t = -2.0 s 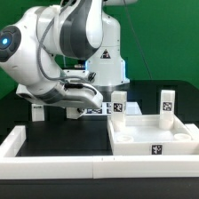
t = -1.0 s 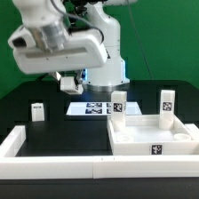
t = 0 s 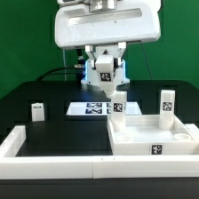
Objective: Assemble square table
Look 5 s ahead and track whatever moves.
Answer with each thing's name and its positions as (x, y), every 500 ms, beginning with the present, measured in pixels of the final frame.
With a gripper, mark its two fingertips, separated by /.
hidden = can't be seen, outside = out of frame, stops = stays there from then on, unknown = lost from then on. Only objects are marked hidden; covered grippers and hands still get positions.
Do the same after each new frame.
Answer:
white table leg: (106, 76) (135, 87) (164, 98) (181, 110) (188, 113) (187, 115) (184, 118) (182, 121) stops
gripper: (99, 69)/(114, 68) (172, 86)/(189, 84) (161, 86)/(178, 86) (174, 101)/(190, 102) (181, 104)/(197, 104) (178, 106)/(194, 107) (177, 108)/(193, 109) (168, 108)/outside (167, 108)/outside (163, 97)/(197, 96) (161, 97)/(197, 96)

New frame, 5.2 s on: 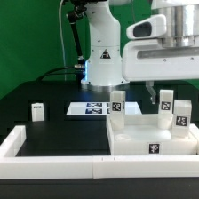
white table leg: (182, 121) (180, 120) (178, 120) (178, 120) (185, 124) (189, 127) (189, 127) (189, 127) (188, 128) (187, 130) (186, 131)
white square tabletop: (148, 135) (147, 135) (147, 134) (147, 135) (152, 139) (154, 141) (154, 141) (154, 141) (153, 142) (153, 144) (152, 145)
gripper: (161, 104)/(197, 103) (158, 112)/(194, 112) (167, 112)/(183, 113) (172, 112)/(184, 115) (183, 116)/(185, 119) (185, 117)/(187, 122) (184, 116)/outside (176, 117)/outside (175, 121)/outside (185, 122)/outside (184, 125)/(197, 129)

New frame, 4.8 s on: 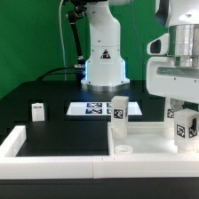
white table leg: (187, 131) (186, 131) (187, 131) (190, 131) (192, 132) stops
white square tabletop: (152, 145) (152, 145) (153, 145) (156, 145) stops
gripper: (184, 125)/(197, 129) (184, 125)/(197, 129) (184, 125)/(197, 129) (196, 125)/(196, 129) outside (191, 124)/outside (173, 123)/outside (189, 126)/(193, 126) (189, 126)/(189, 126) (191, 116)/outside (176, 114)/outside

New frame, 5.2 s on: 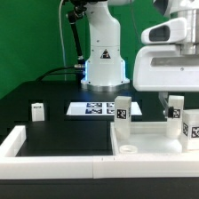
gripper: (174, 118)/outside (180, 126)/outside (187, 126)/outside (190, 126)/outside outside (197, 126)/outside (184, 125)/outside (175, 126)/outside (182, 127)/(197, 129) (184, 124)/(188, 129) (188, 123)/(184, 128)

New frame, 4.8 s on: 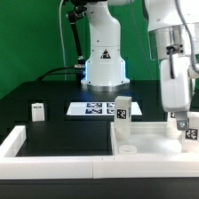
gripper: (185, 124)/(184, 128) (188, 123)/(185, 128) (188, 118)/outside (174, 124)/outside (182, 125)/(196, 128) (182, 124)/(188, 128) (186, 124)/(181, 129) (186, 122)/(178, 132) (162, 98)/(155, 105) (163, 99)/(156, 107) (130, 89)/(127, 92)

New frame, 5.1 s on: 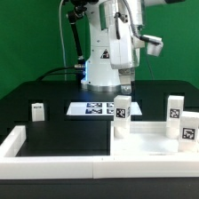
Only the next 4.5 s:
gripper: (130, 90)/(127, 93) (122, 89)/(124, 91) (88, 91)/(103, 92) (68, 90)/(93, 90) (28, 96)/(55, 96) (30, 100)/(58, 100) (28, 112)/(56, 108) (30, 110)/(57, 105) (23, 108)/(50, 102) (22, 113)/(47, 108)

